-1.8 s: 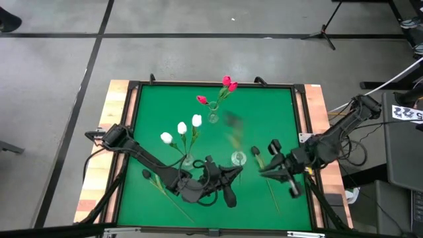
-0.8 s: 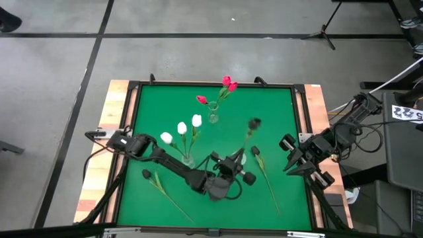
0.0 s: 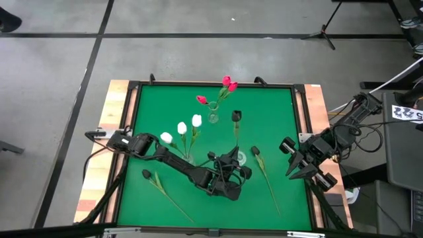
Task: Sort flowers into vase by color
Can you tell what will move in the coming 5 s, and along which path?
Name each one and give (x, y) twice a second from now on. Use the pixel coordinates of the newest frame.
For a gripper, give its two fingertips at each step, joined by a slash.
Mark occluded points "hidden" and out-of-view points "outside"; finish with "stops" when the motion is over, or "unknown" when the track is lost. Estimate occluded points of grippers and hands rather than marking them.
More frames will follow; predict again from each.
black tulip: (237, 134) (244, 138) stops
black tulip: (265, 175) (265, 175) (265, 175) (265, 175) (265, 175) (265, 175) (266, 175) (270, 169) (274, 164) (275, 163) (277, 161)
robot's left gripper: (238, 147)/(238, 147) (241, 152)/(242, 152) (242, 159)/(250, 165) (248, 182)/(254, 191) (251, 191)/(257, 201) (251, 195)/(257, 204) (252, 196)/(257, 206) (252, 195)/(257, 205) (255, 189)/(261, 198) (265, 183)/(270, 193) (269, 170)/(273, 180)
robot's right gripper: (290, 179)/(288, 176) (291, 181)/(288, 178) (274, 181)/(273, 178) (275, 162)/(275, 159) (269, 174)/(271, 163) (262, 170)/(264, 161) (262, 172)/(264, 166) (264, 168)/(264, 168) (264, 154)/(264, 153) (264, 142)/(264, 142) (275, 154)/(275, 154)

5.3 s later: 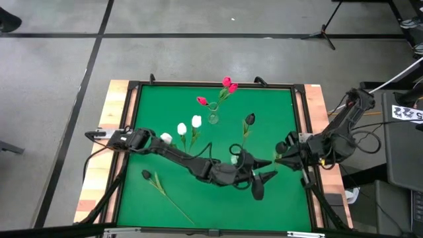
black tulip: (278, 161) (275, 162) (274, 161) (263, 163) (252, 157) (250, 151) (248, 151) (244, 149) (244, 144) (245, 140) (245, 140)
robot's left gripper: (272, 163)/(277, 172) (273, 162)/(277, 172) (275, 169)/(276, 170) (267, 168)/(267, 168) (250, 155)/(250, 155) (251, 147)/(251, 147) (249, 149)/(249, 149) (245, 148)/(245, 148) (242, 149)/(245, 151) (243, 154)/(250, 163) (233, 166)/(240, 176)
robot's right gripper: (275, 160)/(275, 159) (273, 163)/(273, 163) (273, 163)/(273, 163) (283, 171)/(278, 161) (288, 166)/(282, 155) (287, 169)/(282, 159) (287, 169)/(282, 159) (287, 169)/(281, 159) (287, 169)/(281, 159) (288, 171)/(282, 161) (288, 174)/(282, 164)

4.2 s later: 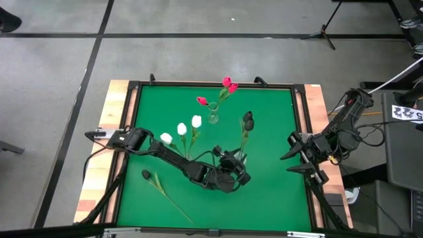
robot's left gripper: (242, 149)/(247, 154) (242, 157)/(249, 166) (219, 178)/(224, 186) (174, 192)/(180, 193) (163, 198)/(169, 199) (166, 197)/(171, 196) (166, 197)/(171, 196) (165, 194)/(170, 193) (165, 199)/(170, 198) (169, 196)/(169, 196) (169, 195)/(172, 195)
robot's right gripper: (287, 170)/(282, 160) (288, 171)/(282, 161) (288, 175)/(282, 165) (287, 176)/(281, 166) (284, 172)/(279, 161) (282, 168)/(278, 159) (282, 168)/(277, 158) (281, 167)/(277, 157) stops

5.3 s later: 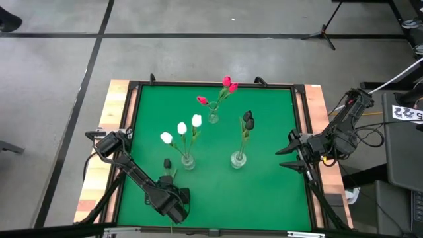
black tulip: (169, 189) (171, 189) (171, 189) (179, 192) (189, 202) (200, 214) (210, 203) (213, 167) (220, 138) (238, 136) (247, 137)
robot's left gripper: (170, 195)/(171, 195) (171, 194)/(172, 194) (172, 194)/(172, 194) (182, 200)/(182, 200) (177, 216)/(177, 216) (192, 230)/(192, 230) (214, 230)/(214, 230) (221, 176)/(221, 176) (219, 143)/(219, 143) (237, 139)/(237, 139) (246, 137)/(246, 137)

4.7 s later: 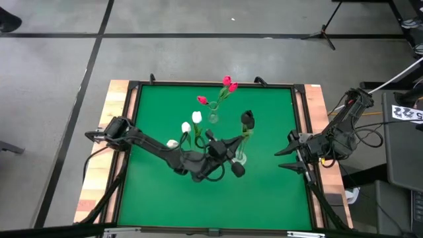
black tulip: (245, 135) (244, 138) (241, 140) (242, 141) (241, 140) (240, 140) (238, 140) (236, 139) stops
robot's left gripper: (243, 136)/(243, 136) (243, 137)/(243, 137) (241, 140)/(241, 140) (242, 145)/(242, 145) (241, 146)/(242, 147) (240, 151)/(246, 160) (239, 151)/(247, 163) (233, 152)/(240, 166) (187, 150)/(190, 170) (153, 142)/(141, 161) (138, 124)/(127, 137)
robot's right gripper: (279, 166)/(275, 156) (280, 168)/(276, 159) (280, 168)/(276, 158) (279, 167)/(275, 158) (279, 168)/(275, 158) (279, 169)/(275, 159) (279, 169)/(275, 159) (286, 164)/(281, 154) (340, 148)/(332, 137) (351, 128)/(346, 117) (348, 130)/(344, 118)

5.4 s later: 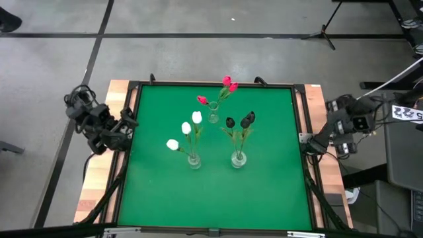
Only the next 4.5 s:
robot's left gripper: (138, 125)/(127, 136) (142, 129)/(132, 140) (152, 140)/(144, 152) (158, 144)/(154, 156) (158, 145)/(153, 156) (162, 153)/(155, 163) (165, 146)/(159, 156) (166, 142)/(160, 152) stops
robot's right gripper: (334, 137)/(331, 125) (321, 150)/(318, 139) (303, 163)/(302, 153) (280, 166)/(280, 158) (276, 162)/(276, 155) (274, 156)/(275, 148) (273, 152)/(275, 144) (272, 149)/(274, 141) (271, 155)/(271, 147) (267, 150)/(267, 142)

